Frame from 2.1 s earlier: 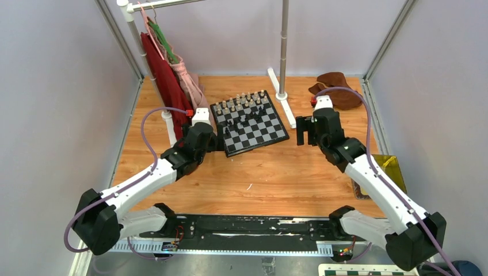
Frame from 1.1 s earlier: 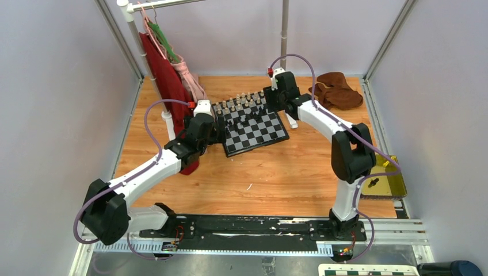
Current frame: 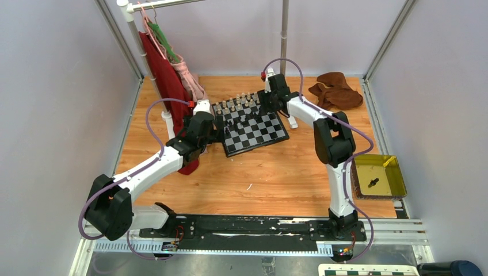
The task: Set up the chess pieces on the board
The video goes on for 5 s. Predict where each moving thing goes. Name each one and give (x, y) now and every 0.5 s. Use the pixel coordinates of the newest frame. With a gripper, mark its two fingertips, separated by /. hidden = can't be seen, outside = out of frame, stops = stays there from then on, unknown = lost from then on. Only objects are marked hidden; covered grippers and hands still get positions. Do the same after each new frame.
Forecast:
black chess piece: (265, 111) (265, 111) (265, 111) (265, 111) (265, 111) (268, 114) (273, 122) (277, 129) (277, 132) stops
robot's left gripper: (198, 131)/(220, 130) (197, 131)/(219, 130) (196, 131)/(218, 129) (196, 130)/(218, 129) (195, 131)/(217, 130) (194, 132)/(216, 131) (192, 134)/(214, 133) stops
robot's right gripper: (261, 110)/(270, 108) (260, 108)/(267, 106) (260, 107)/(266, 106) (262, 108)/(264, 107) (262, 108)/(264, 108) (266, 111)/(267, 111) (273, 122)/(275, 122) (277, 128)/(278, 128) stops

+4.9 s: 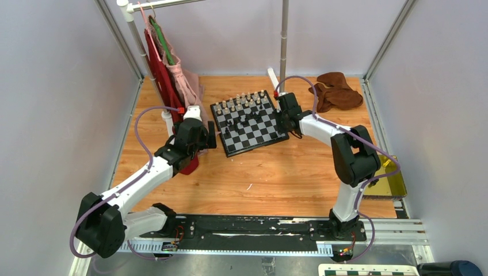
robot's right gripper: (278, 130)/(279, 129) (277, 130)/(280, 129) (277, 125)/(281, 124) (269, 108)/(275, 106) (262, 107)/(268, 105) (258, 106)/(264, 104) (258, 108)/(263, 106) (258, 105)/(262, 104) (259, 106)/(260, 106) (260, 106)/(260, 106) (265, 103)/(265, 103)

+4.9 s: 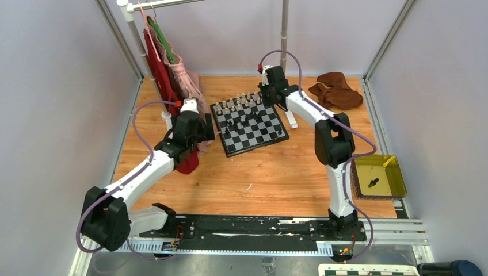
robot's right gripper: (263, 103)/(263, 102) (274, 120)/(274, 120) (274, 121)/(275, 121) (274, 121)/(275, 121) (275, 123)/(275, 123) (275, 125)/(275, 125) (274, 125)/(276, 124) (273, 123)/(277, 122) (269, 112)/(273, 110) (262, 109)/(266, 108) (259, 111)/(264, 109)

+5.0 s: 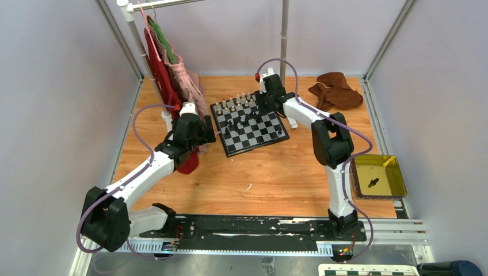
robot's right gripper: (259, 110)/(264, 109) (258, 112)/(263, 110) (258, 112)/(262, 110) (256, 115)/(261, 113) (258, 118)/(261, 117) (259, 118)/(261, 117) (261, 114)/(262, 114) (264, 127)/(265, 126) (270, 137)/(271, 136) stops

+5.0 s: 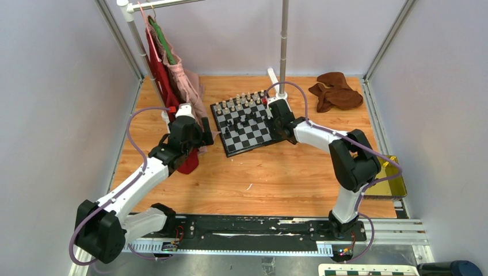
robot's right gripper: (271, 134)/(272, 133) (271, 134)/(272, 134) (271, 134)/(272, 133) (272, 133)/(273, 133) (271, 134)/(274, 133) (271, 133)/(274, 132) (267, 120)/(270, 119) (258, 114)/(262, 113) (255, 115)/(260, 112) stops

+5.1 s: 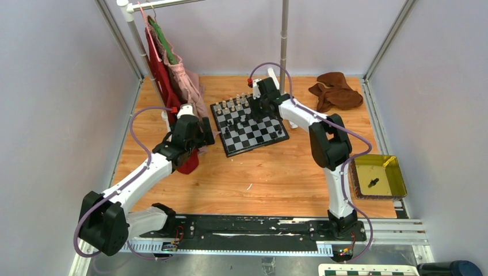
robot's left gripper: (189, 138)/(211, 134) (189, 138)/(211, 134) (189, 138)/(211, 135) (189, 137)/(211, 134) (185, 138)/(207, 134) (181, 142)/(203, 138) (178, 145)/(201, 140) stops
robot's right gripper: (252, 118)/(257, 116) (252, 116)/(256, 114) (253, 117)/(255, 116) (255, 118)/(256, 118) (258, 121)/(259, 120) (244, 138)/(245, 137) (231, 146)/(232, 146) (233, 143)/(233, 142) (236, 141)/(237, 141) (241, 140)/(242, 139) (242, 139)/(243, 139)

